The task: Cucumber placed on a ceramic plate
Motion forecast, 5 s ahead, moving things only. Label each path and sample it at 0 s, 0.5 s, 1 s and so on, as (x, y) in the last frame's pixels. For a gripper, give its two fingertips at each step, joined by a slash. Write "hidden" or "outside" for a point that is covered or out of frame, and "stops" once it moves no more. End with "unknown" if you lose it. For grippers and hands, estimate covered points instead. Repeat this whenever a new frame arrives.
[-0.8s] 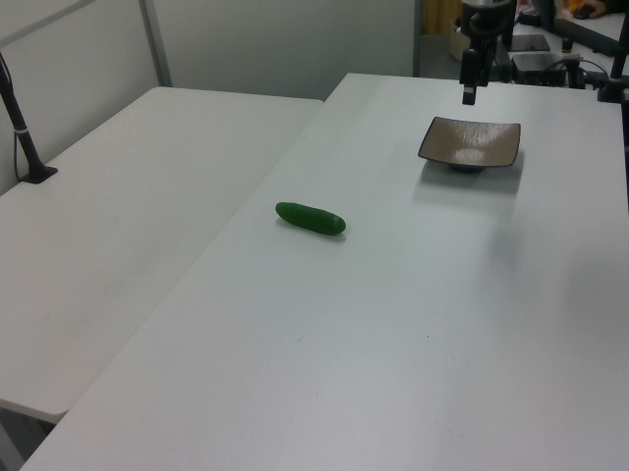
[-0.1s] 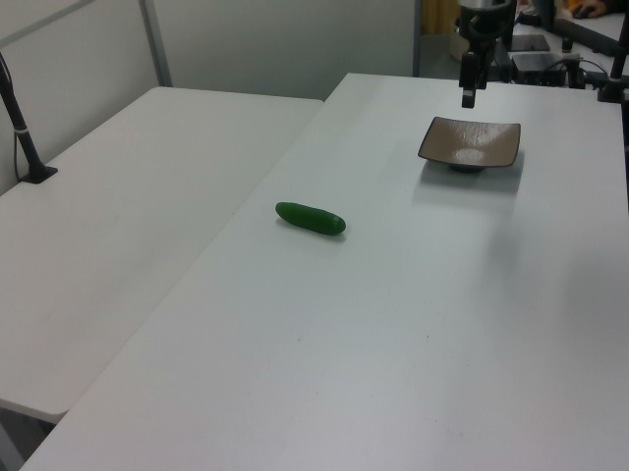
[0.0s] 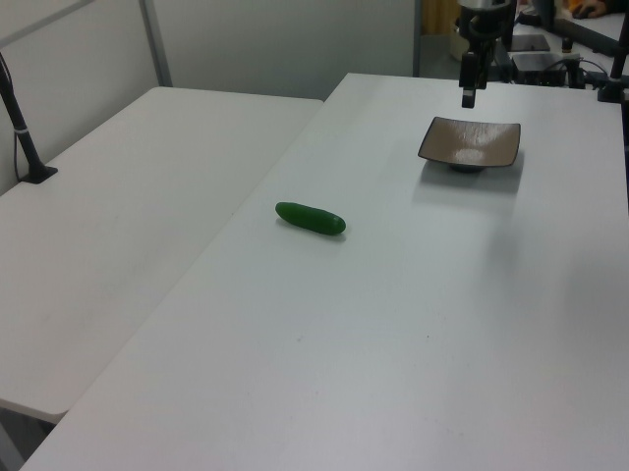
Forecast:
green cucumber: (311, 218) (311, 218) (311, 218) (311, 218) (311, 218) (311, 218) (310, 217) (309, 207) (336, 167) (386, 126) (434, 123)
gripper: (480, 90)/(468, 108) (470, 89)/(456, 106) (431, 100)/(404, 112) (380, 134)/(351, 144) (346, 176)/(320, 190) (337, 202)/(310, 218) (328, 222)/(315, 231) (325, 210)/(313, 218) (354, 171)/(343, 181) (409, 120)/(400, 131) (461, 113)/(453, 124)

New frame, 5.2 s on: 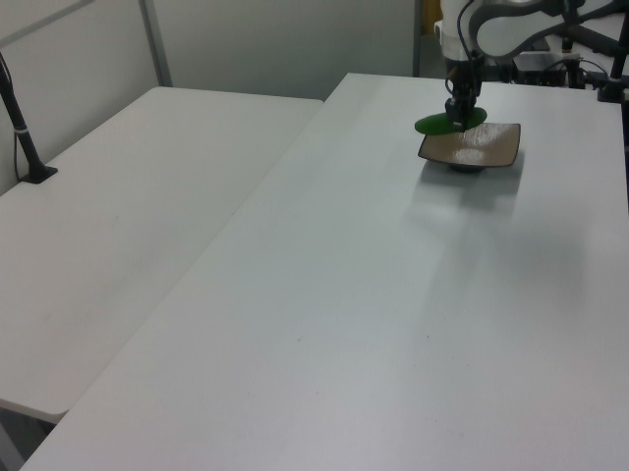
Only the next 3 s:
green cucumber: (450, 122) (462, 151) (470, 134) (470, 147) (470, 145) (470, 144) (470, 149)
gripper: (468, 120)/(461, 131) (474, 132)/(463, 148) (471, 115)/(455, 138) (467, 83)/(444, 97) (469, 70)/(449, 83) (468, 76)/(450, 90) (489, 79)/(477, 97)

